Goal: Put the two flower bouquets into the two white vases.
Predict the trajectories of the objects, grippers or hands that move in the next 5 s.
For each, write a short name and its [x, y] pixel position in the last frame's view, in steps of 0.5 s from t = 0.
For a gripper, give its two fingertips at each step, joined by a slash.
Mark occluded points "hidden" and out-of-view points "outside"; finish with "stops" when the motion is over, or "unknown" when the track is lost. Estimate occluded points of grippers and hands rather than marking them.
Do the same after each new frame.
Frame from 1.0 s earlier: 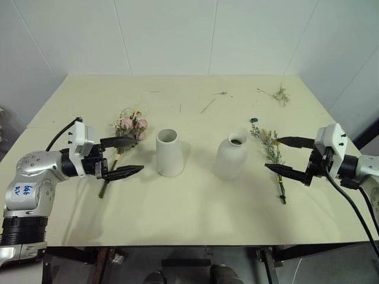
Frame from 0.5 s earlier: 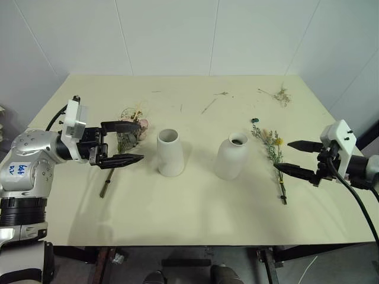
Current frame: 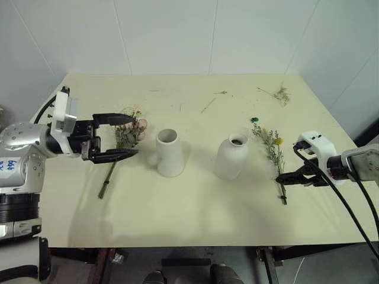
green and yellow bouquet: [272, 156] [266, 155] [263, 158] [261, 160] [254, 159] [249, 141] [254, 94] [259, 48] [255, 54] [252, 64] [269, 82]
pink rose bouquet: [124, 142] [121, 143] [121, 143] [119, 144] [115, 145] [114, 145] [116, 144] stops
left gripper: [134, 119]/[139, 151] [128, 127]/[133, 160] [125, 129]/[132, 162] [125, 127]/[132, 160] [126, 122]/[133, 155] [128, 117]/[135, 149] [130, 112]/[137, 142] [132, 107]/[140, 135] [133, 105]/[140, 133] [133, 105]/[140, 133] [134, 101]/[142, 128]
right gripper: [278, 176]/[275, 180] [273, 170]/[270, 175] [268, 174]/[266, 178] [264, 176]/[262, 180] [260, 174]/[259, 178] [253, 159]/[254, 163] [250, 126]/[249, 130] [247, 94]/[244, 96] [242, 104]/[239, 105] [241, 113]/[237, 115] [260, 108]/[237, 117]

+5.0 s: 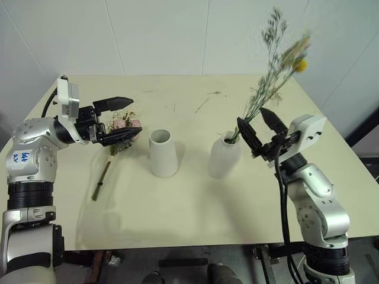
green and yellow bouquet: [269, 82] [262, 99] [249, 114] [249, 114] [249, 114] [251, 114] stops
pink rose bouquet: [119, 143] [119, 143] [119, 143] [119, 143] [119, 143] [121, 132] [121, 75] [121, 16] [139, 35] [138, 61] [137, 87]
left gripper: [134, 101]/[142, 128] [134, 103]/[142, 130] [111, 112]/[123, 130] [104, 146]/[117, 159] [108, 167]/[115, 175] [112, 160]/[116, 163] [125, 114]/[127, 116] [146, 65]/[149, 67] [159, 92]/[161, 97] [147, 104]/[151, 118] [136, 116]/[141, 139]
right gripper: [260, 108]/[237, 117] [258, 106]/[232, 125] [268, 103]/[254, 137] [260, 109]/[255, 146] [251, 123]/[247, 160] [249, 128]/[245, 166] [250, 131]/[245, 166] [253, 127]/[243, 158] [255, 125]/[242, 155] stops

